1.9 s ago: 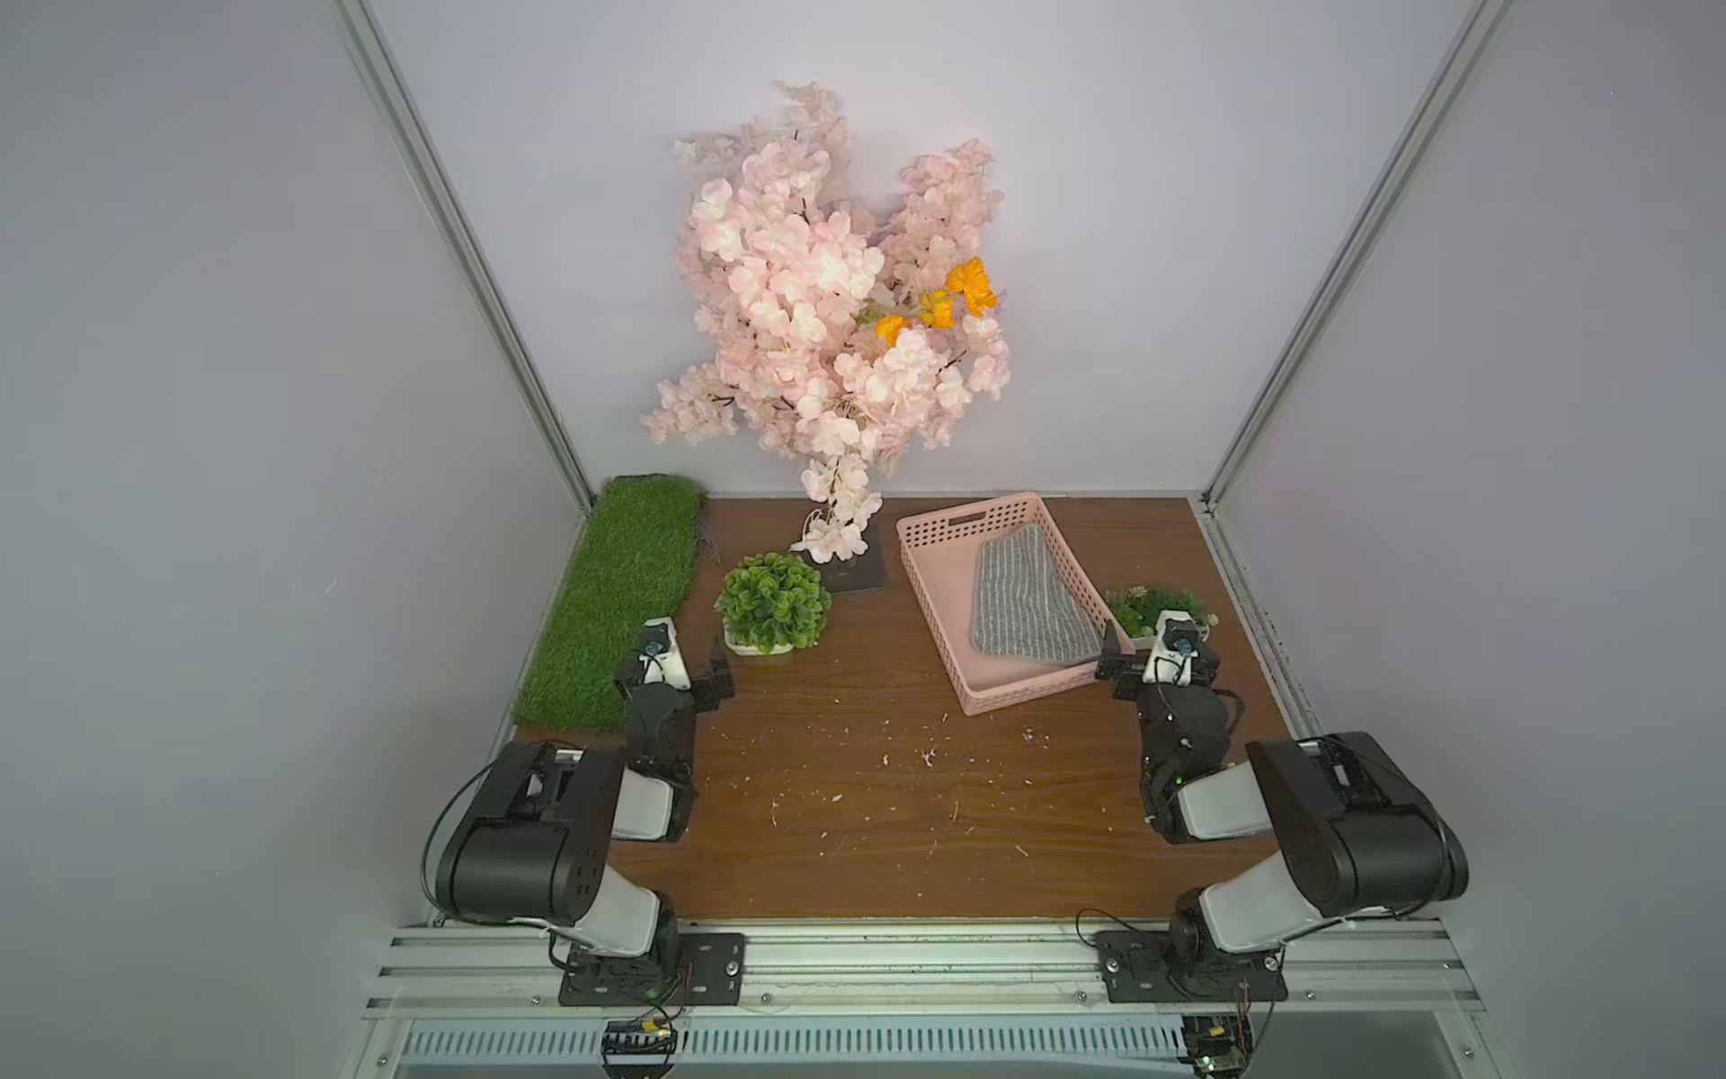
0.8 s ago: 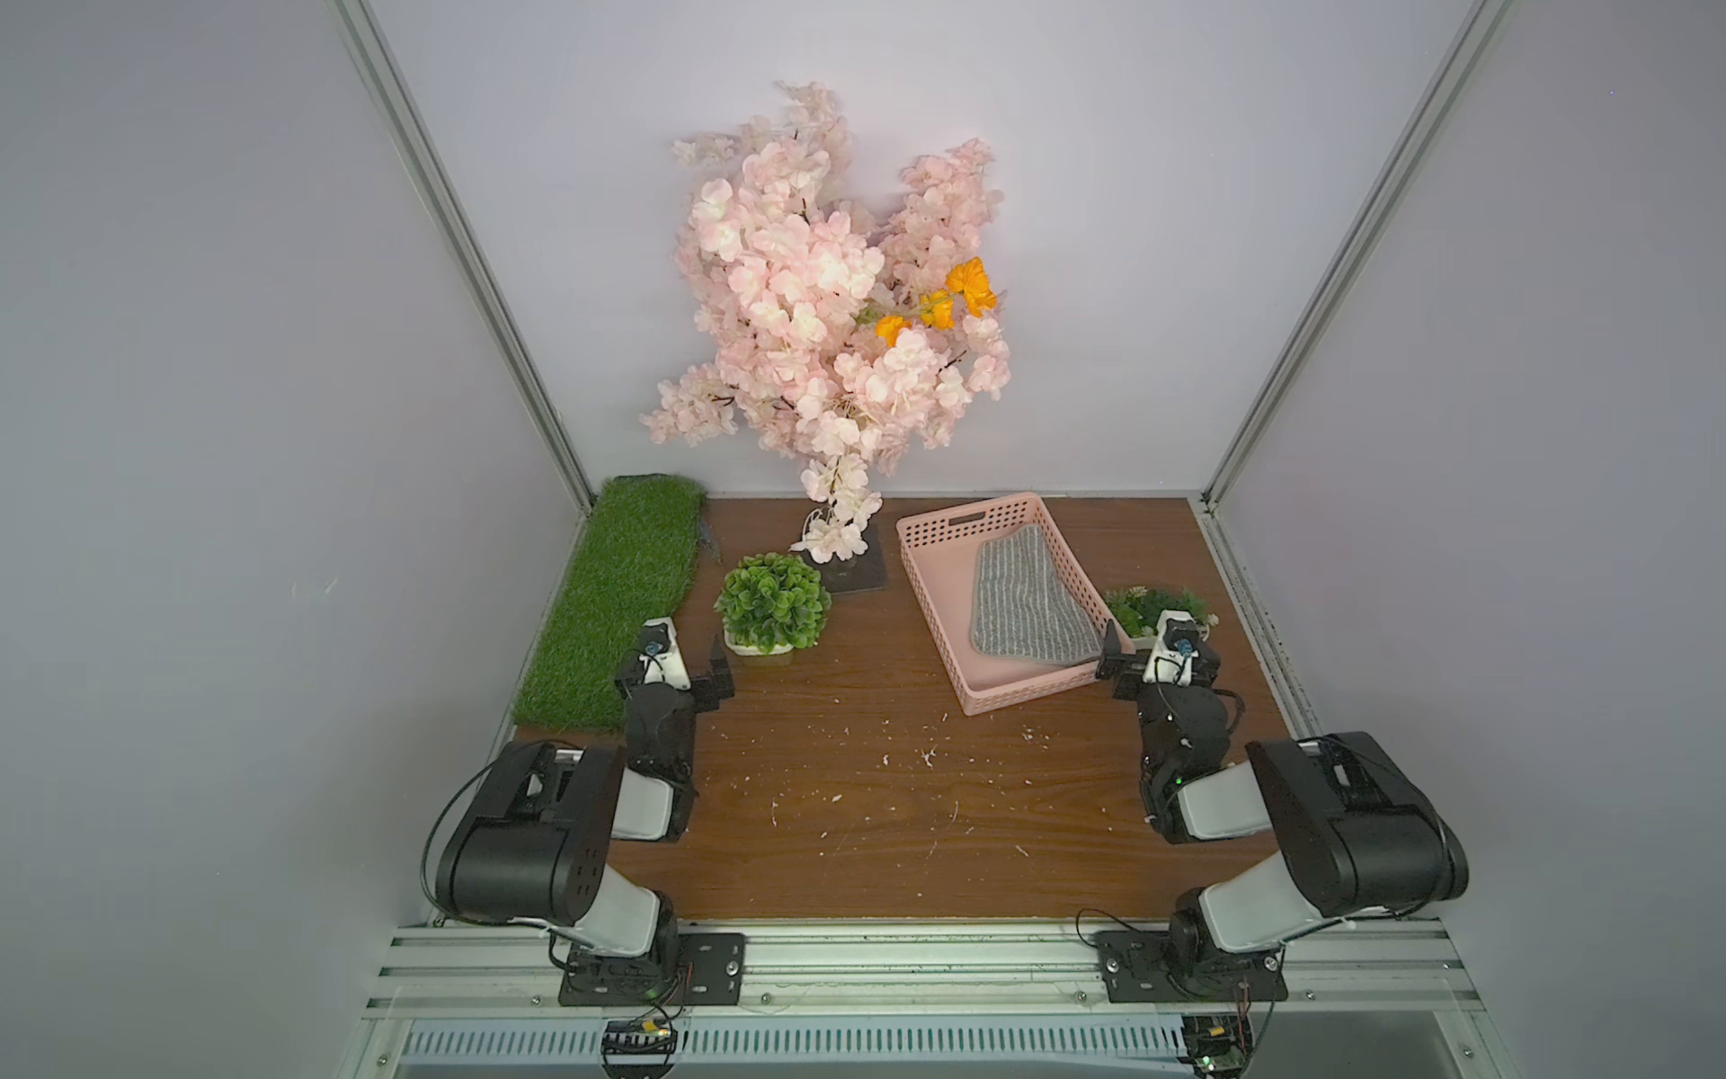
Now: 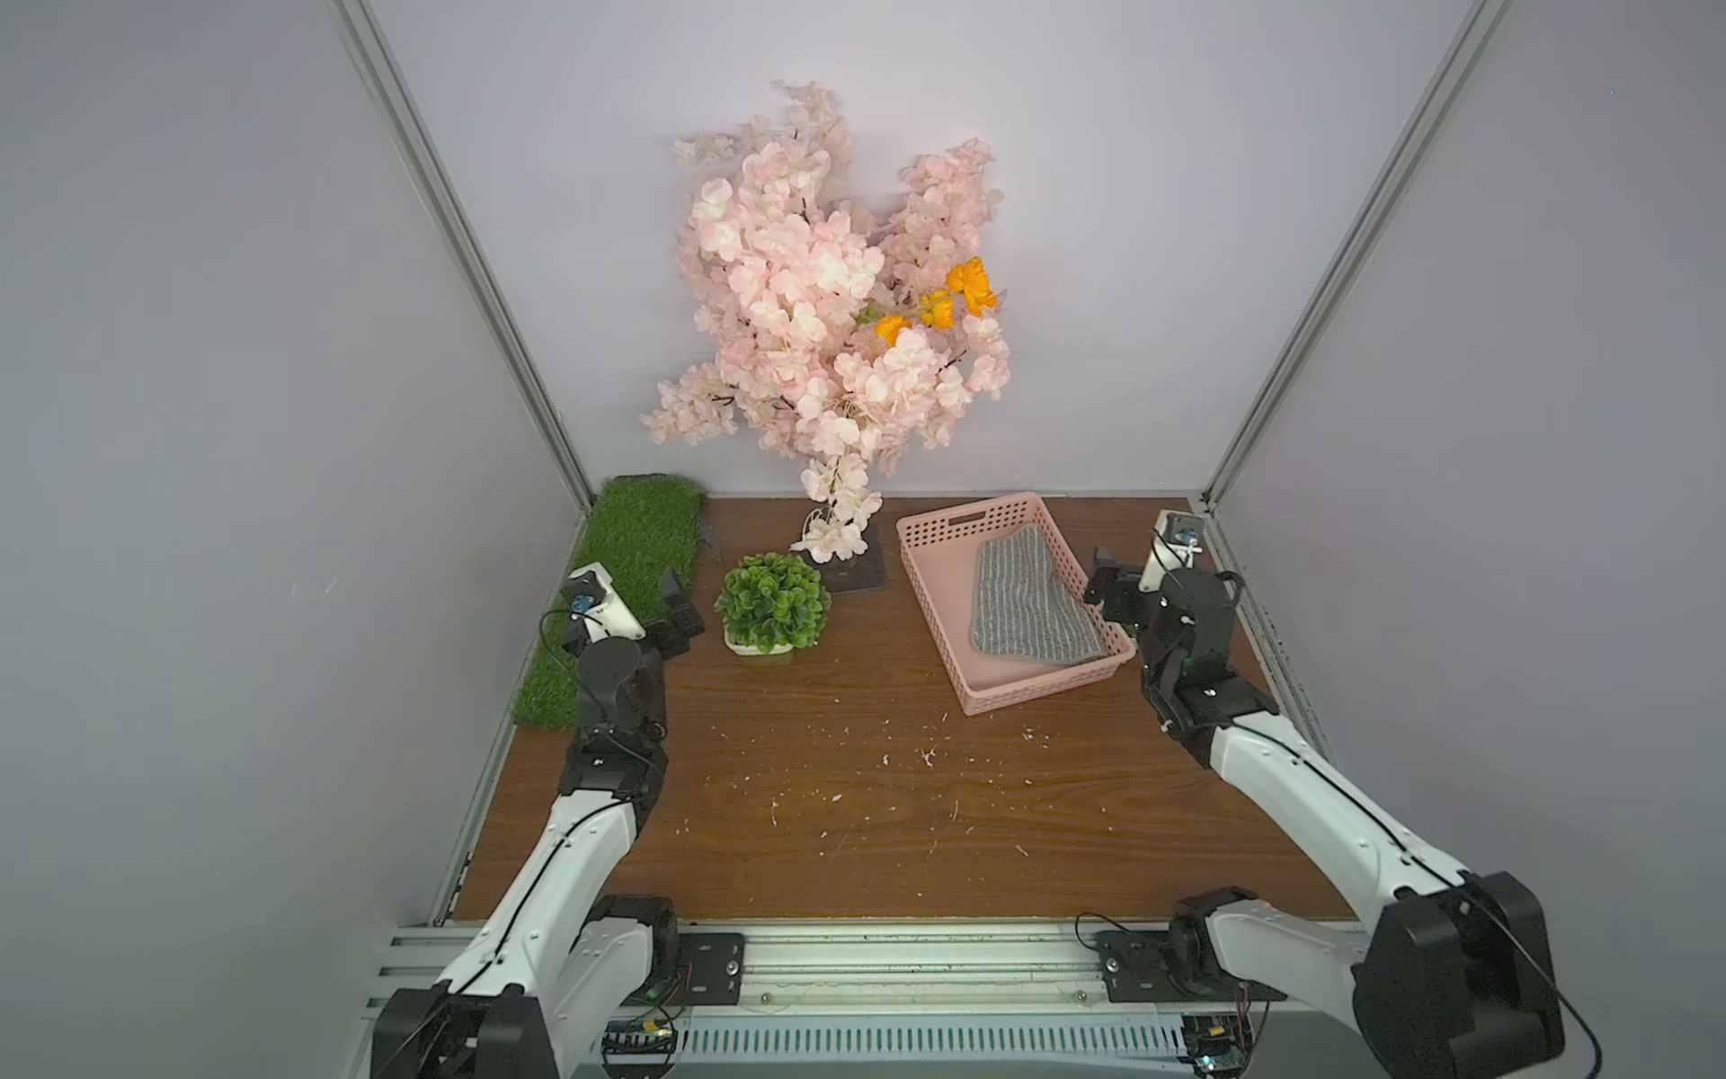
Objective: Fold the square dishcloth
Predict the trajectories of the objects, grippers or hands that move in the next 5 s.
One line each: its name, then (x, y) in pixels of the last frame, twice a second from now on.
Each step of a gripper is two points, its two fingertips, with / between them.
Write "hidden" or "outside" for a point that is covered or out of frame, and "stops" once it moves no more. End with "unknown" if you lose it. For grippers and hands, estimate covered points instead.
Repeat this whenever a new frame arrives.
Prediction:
grey striped dishcloth: (1027, 602) (1027, 602) (1027, 602) (1028, 602) (1030, 603) (1032, 604) (996, 609) (949, 641) (916, 708) (901, 755) (910, 775)
robot's left gripper: (599, 599)/(669, 573) (614, 616)/(678, 584) (632, 628)/(692, 595) (638, 624)/(698, 593) (647, 630)/(704, 601) (658, 629)/(713, 603) (665, 632)/(721, 605) (662, 615)/(718, 585) (663, 615)/(718, 584) (685, 620)/(738, 593) (778, 658)/(828, 648)
robot's right gripper: (1098, 548)/(1169, 558) (994, 572)/(1057, 572) (953, 591)/(1000, 588) (963, 609)/(997, 608) (980, 607)/(987, 607) (1000, 587)/(1000, 587) (984, 536)/(984, 536) (903, 618)/(903, 618) (865, 739)/(865, 739) (856, 813)/(856, 813) (890, 823)/(915, 802)

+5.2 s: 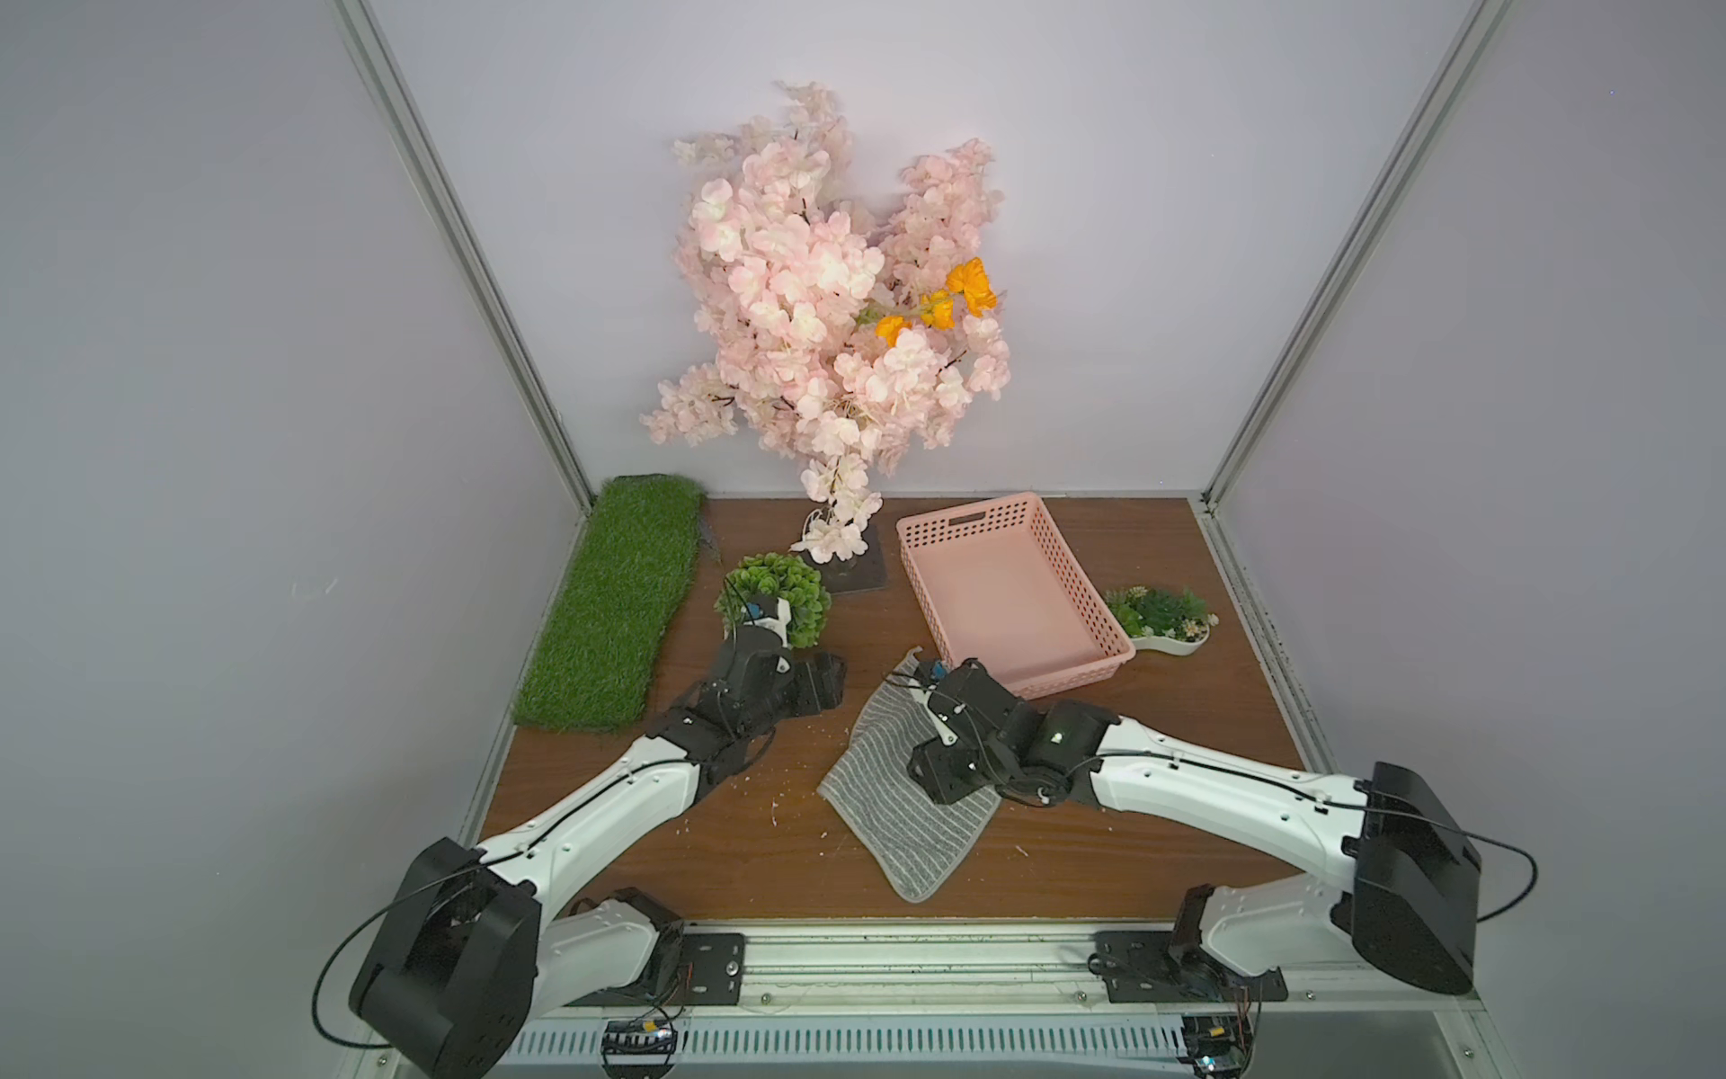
grey striped dishcloth: (914, 782) (927, 774) (939, 766) (947, 761) (947, 761) (947, 761) (947, 761) (947, 765) (947, 769) (950, 763) (957, 740)
pink plastic basket: (1011, 599) (1007, 582) (1003, 566) stops
robot's left gripper: (797, 669)/(845, 663) (814, 692)/(860, 689) (816, 690)/(862, 686) (821, 689)/(863, 687) (872, 632)/(913, 648) (887, 651)/(920, 672) (900, 662)/(902, 663) (890, 672)/(890, 672) (889, 671)/(889, 671) (883, 675)/(883, 675) (892, 648)/(892, 648)
robot's right gripper: (912, 773)/(941, 759) (965, 754)/(1001, 757) (1003, 703)/(1022, 705) (1013, 647)/(1036, 646) (1024, 699)/(1048, 703) (1024, 708)/(1048, 713) (1016, 696)/(1040, 699) (1018, 685)/(1039, 687) (1016, 688)/(1026, 689) (1021, 689)/(1021, 689) (1025, 644)/(1025, 644)

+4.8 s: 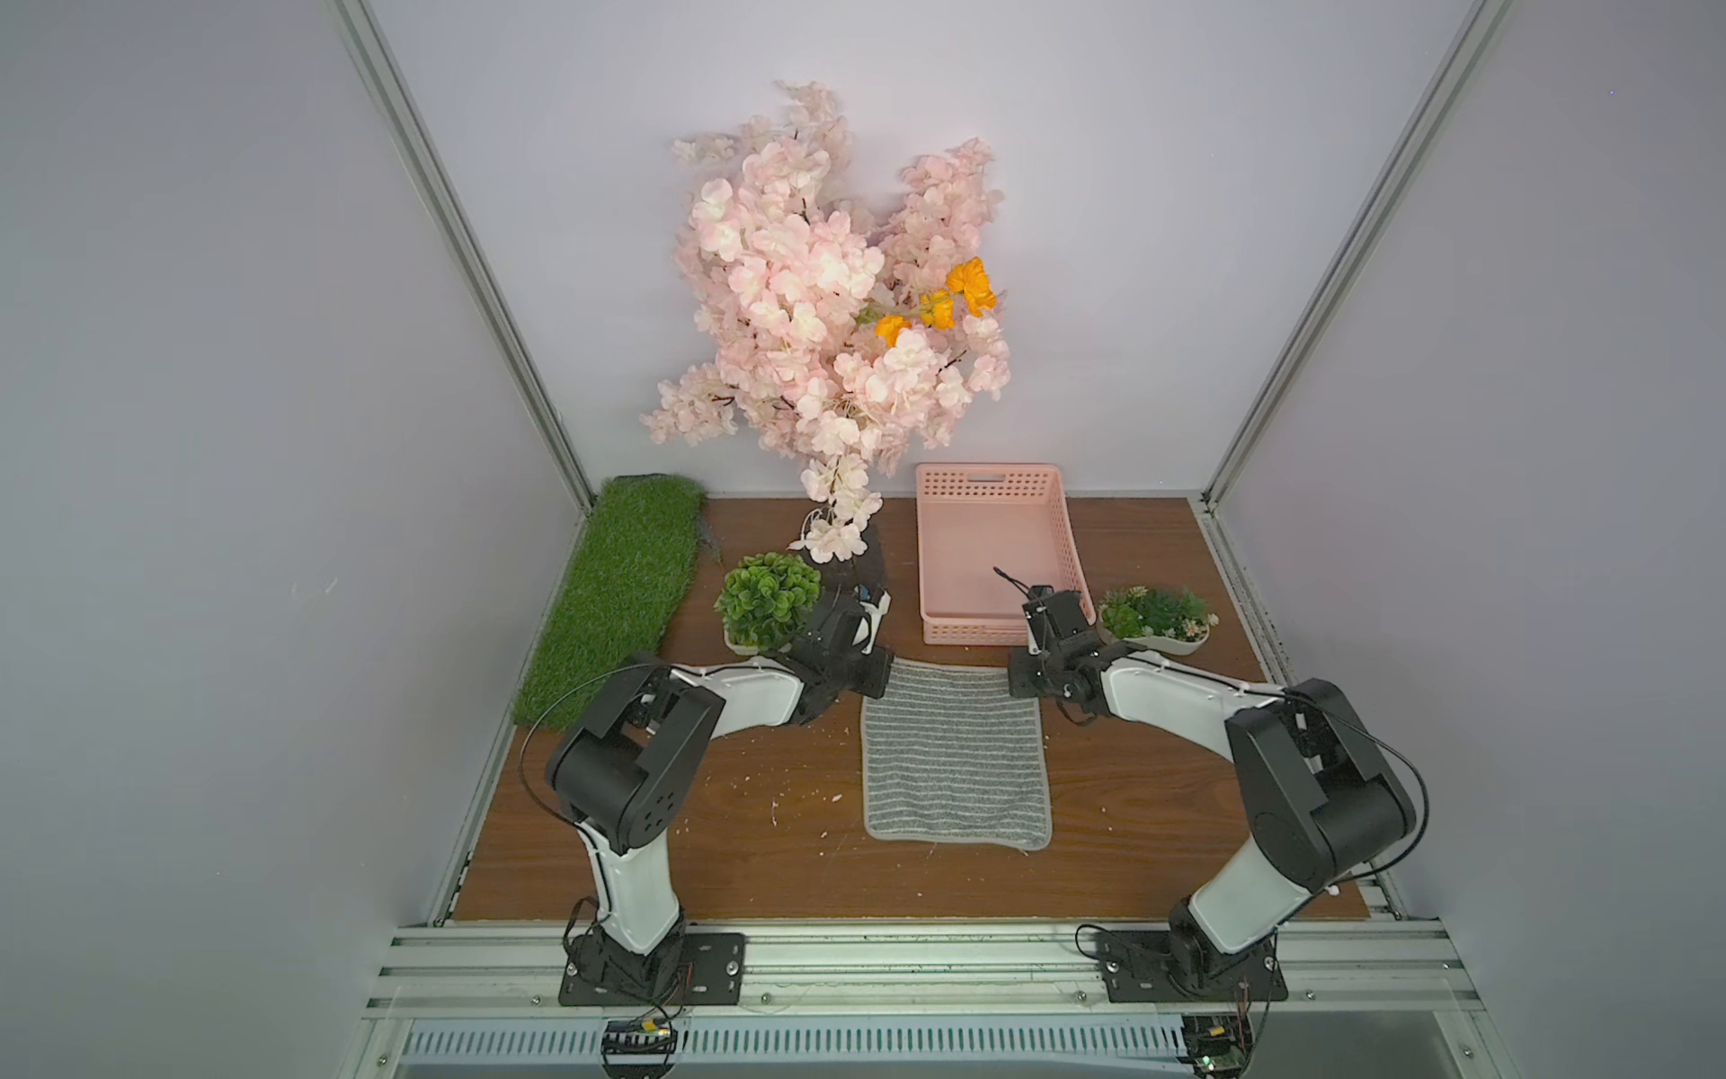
grey striped dishcloth: (955, 755) (961, 717) (965, 722) (969, 743) (971, 756) stops
robot's left gripper: (888, 659)/(888, 659) (897, 628)/(897, 628) (889, 645)/(889, 645) (896, 693)/(896, 693) (891, 732)/(891, 732) (886, 745)/(892, 749) (884, 764)/(895, 770) (896, 784)/(906, 791) (901, 788)/(917, 800) (902, 723)/(923, 728) (875, 718)/(908, 721)
robot's right gripper: (1024, 668)/(1024, 668) (1033, 628)/(1033, 628) (1044, 650)/(1044, 650) (1054, 690)/(1054, 690) (1055, 730)/(1055, 730) (1056, 752)/(1056, 752) (1056, 752)/(1078, 759) (1061, 723)/(1081, 731) (1056, 741)/(1073, 749) (1050, 750)/(1074, 760) (1042, 732)/(1060, 740)

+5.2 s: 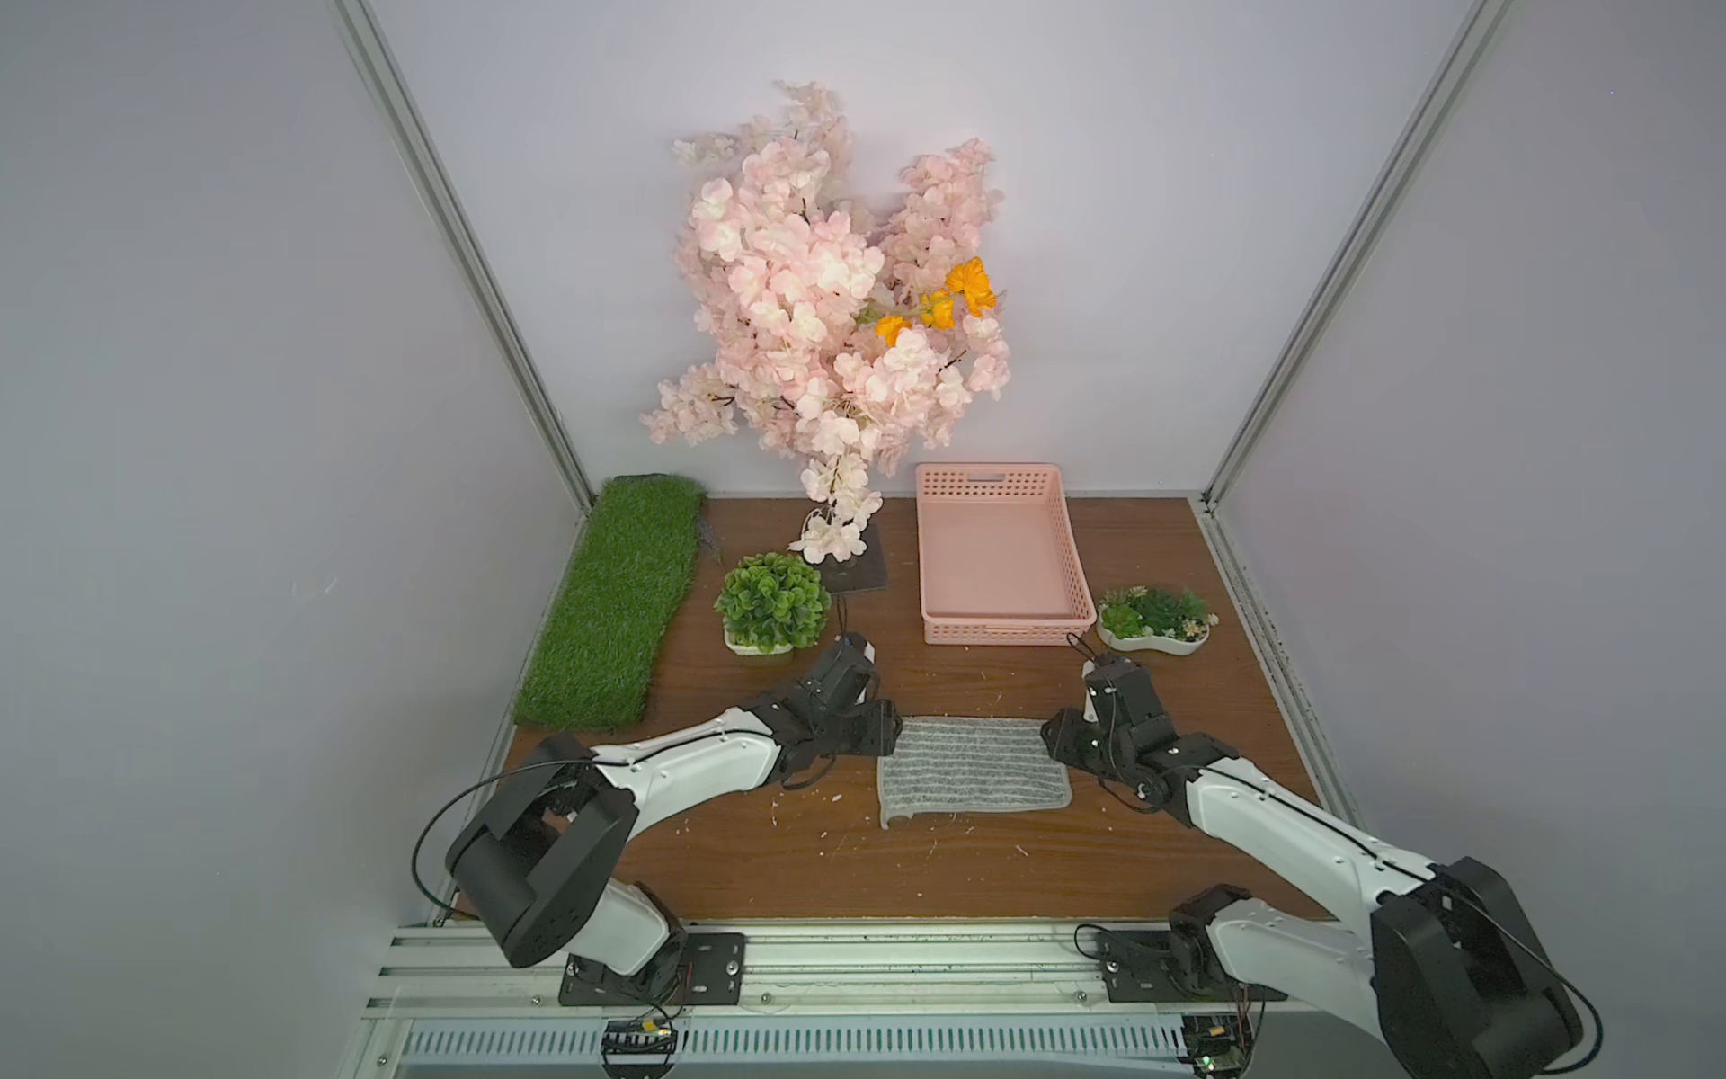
robot's left gripper: (867, 724)/(901, 726) (886, 725)/(890, 725) (882, 717)/(891, 717) (875, 700)/(899, 698) (894, 730)/(917, 733) (883, 742)/(903, 744) (875, 740)/(899, 742) (897, 737)/(910, 738) (913, 730)/(920, 730) stops
robot's right gripper: (1043, 731)/(1059, 737) (1047, 726)/(1059, 730) (1056, 717)/(1069, 721) (1056, 692)/(1082, 701) (1055, 742)/(1082, 753) (1055, 736)/(1062, 739) (1060, 735)/(1060, 735) (1055, 704)/(1055, 704) (995, 705)/(995, 705) (951, 726)/(951, 726) (935, 728)/(935, 728)

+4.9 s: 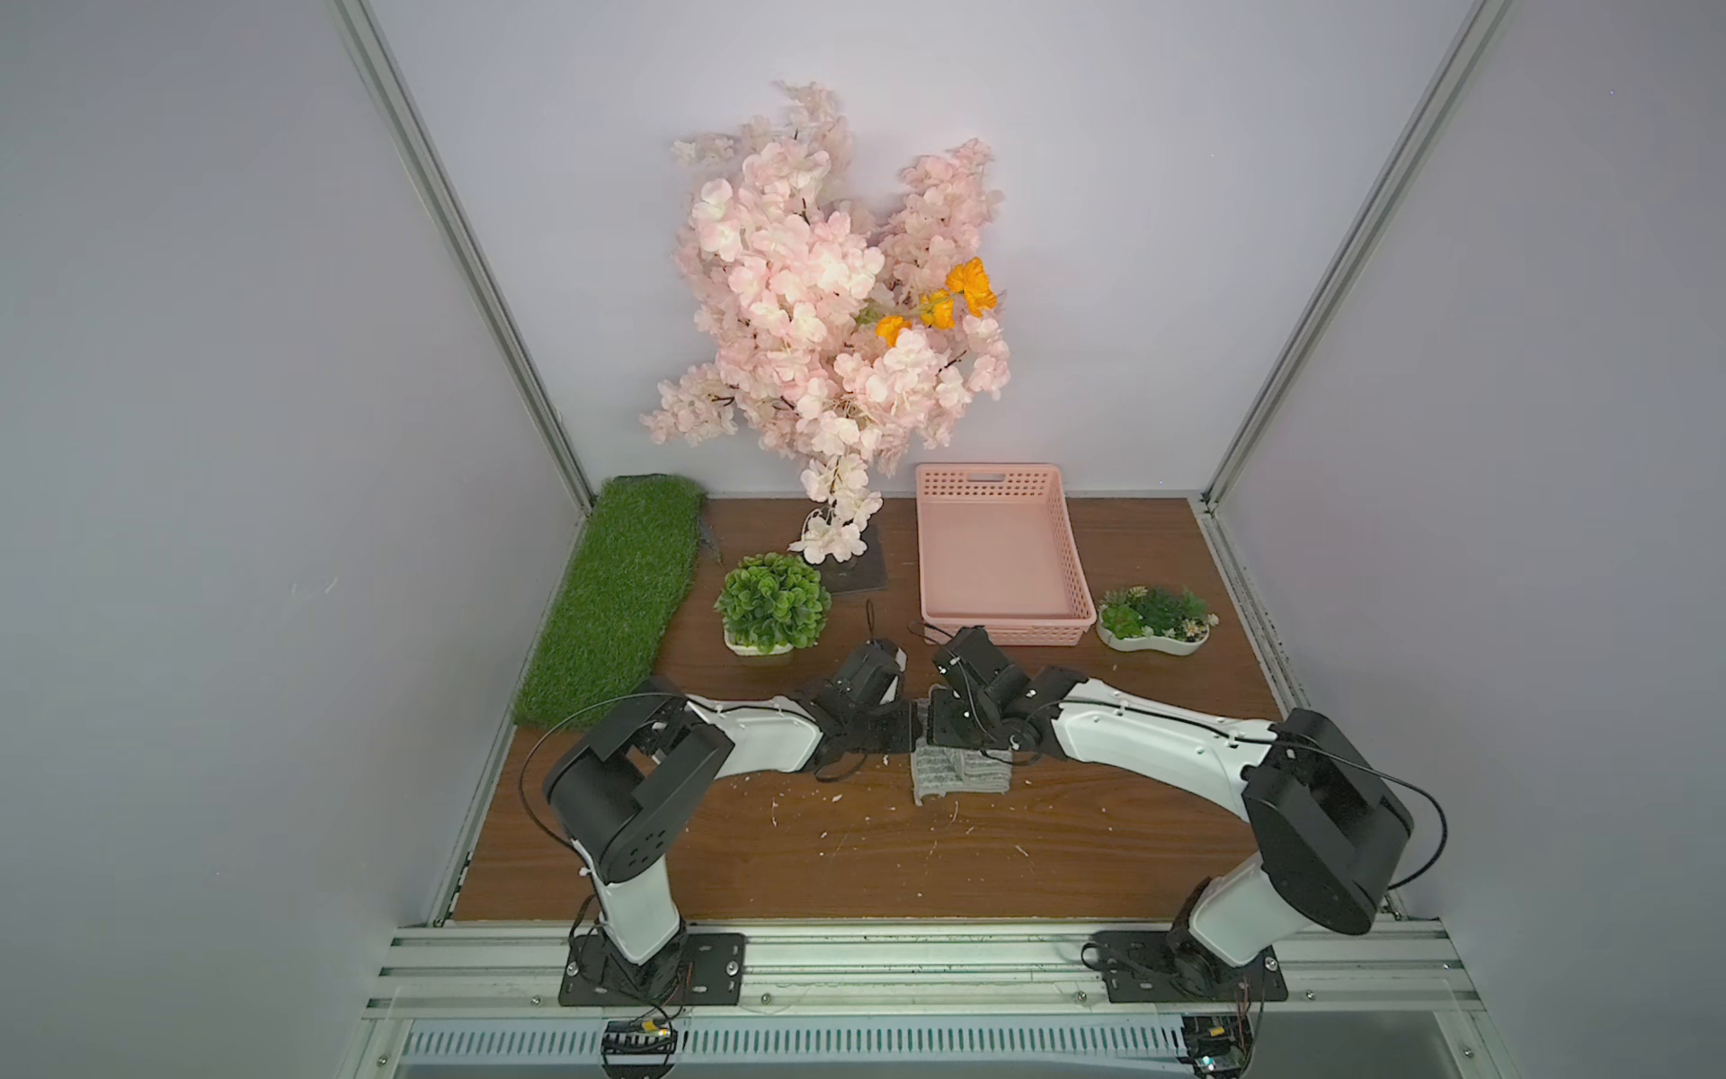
robot's left gripper: (919, 731)/(923, 731) (918, 731)/(923, 731) (918, 731)/(926, 731) (901, 729)/(920, 728) (902, 695)/(923, 694) (929, 719)/(951, 721) (920, 726)/(942, 729) (933, 715)/(953, 720) (930, 757)/(944, 762) stops
robot's right gripper: (937, 727)/(937, 727) (930, 733)/(930, 733) (917, 732)/(932, 734) (932, 716)/(943, 718) (980, 735)/(983, 736) (981, 757)/(983, 758) (985, 778)/(987, 779) (973, 734)/(975, 735) (951, 719)/(953, 720) (962, 703)/(962, 704) (969, 697)/(970, 697)

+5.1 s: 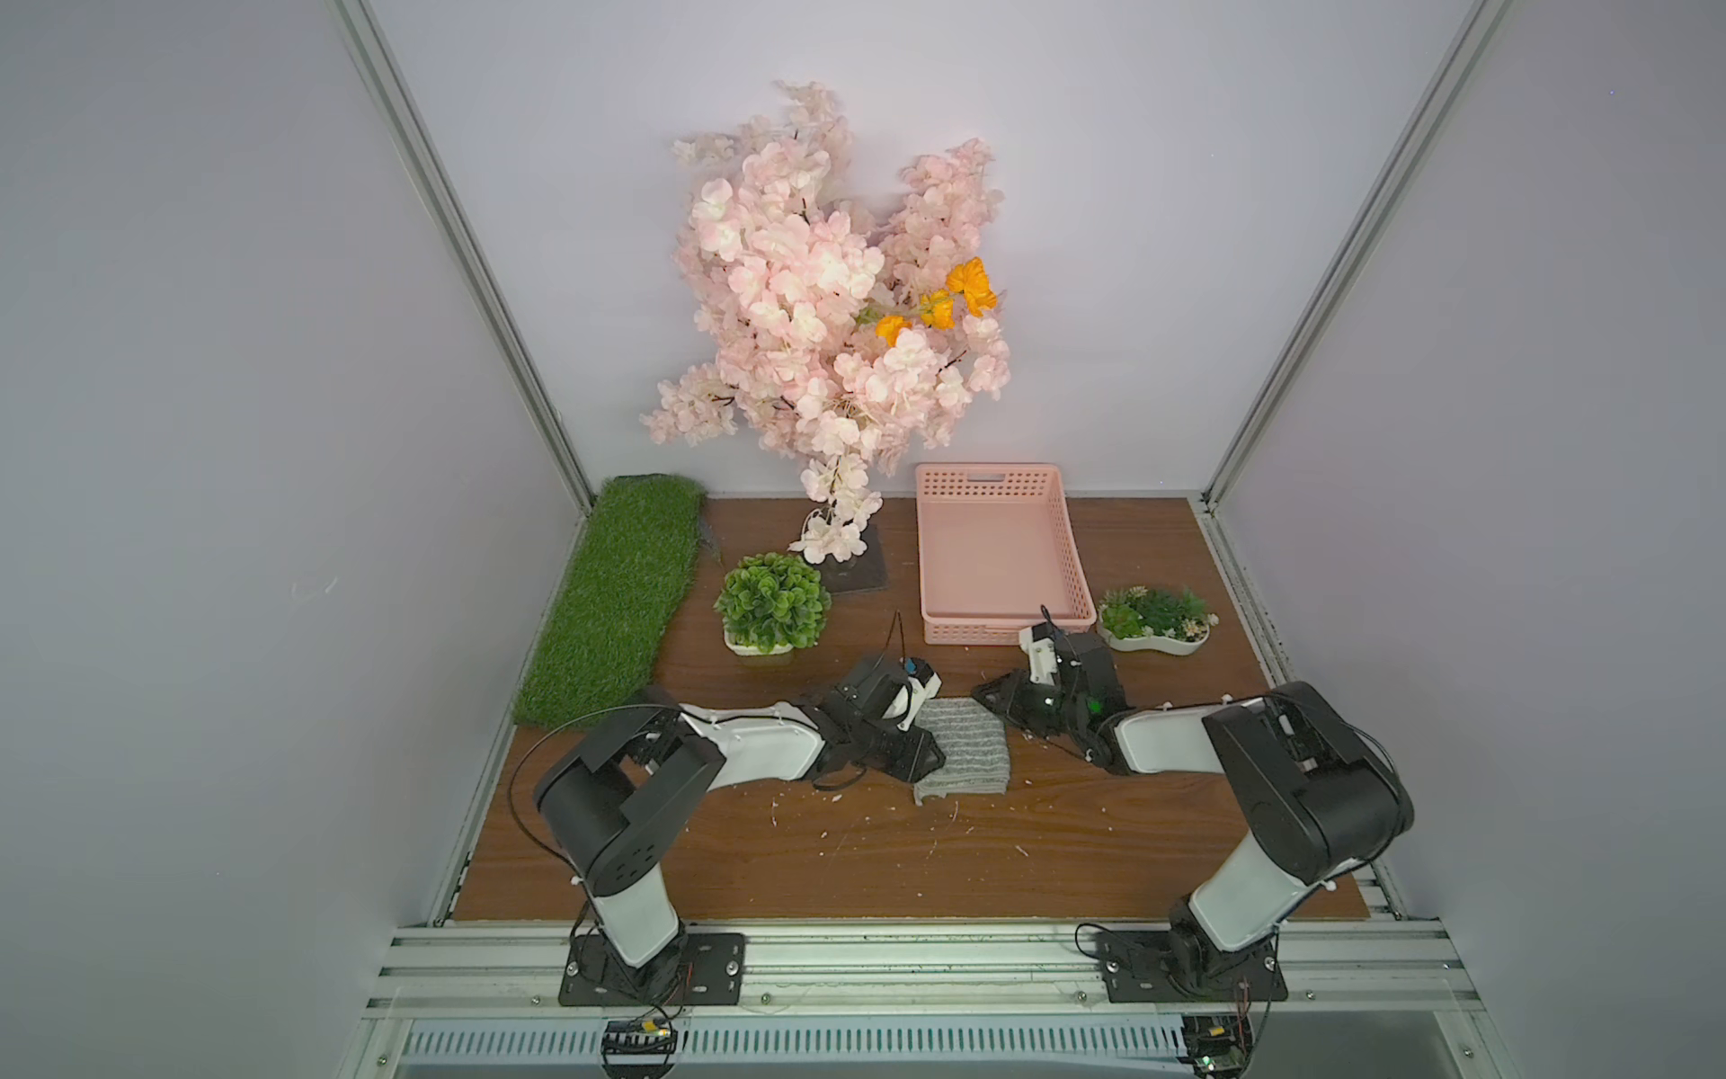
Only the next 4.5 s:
robot's left gripper: (930, 756)/(944, 762) (925, 715)/(969, 733) (851, 654)/(912, 661) (746, 659)/(808, 643) (680, 687)/(742, 659) (633, 679)/(695, 645) (610, 667)/(675, 639) (645, 648)/(710, 637) stops
robot's right gripper: (974, 692)/(976, 693) (1003, 634)/(1026, 644) (1082, 603)/(1142, 624) (1132, 631)/(1201, 656) (1144, 648)/(1217, 671) (1137, 645)/(1209, 662) (1133, 629)/(1202, 644) (1122, 622)/(1190, 631) stops

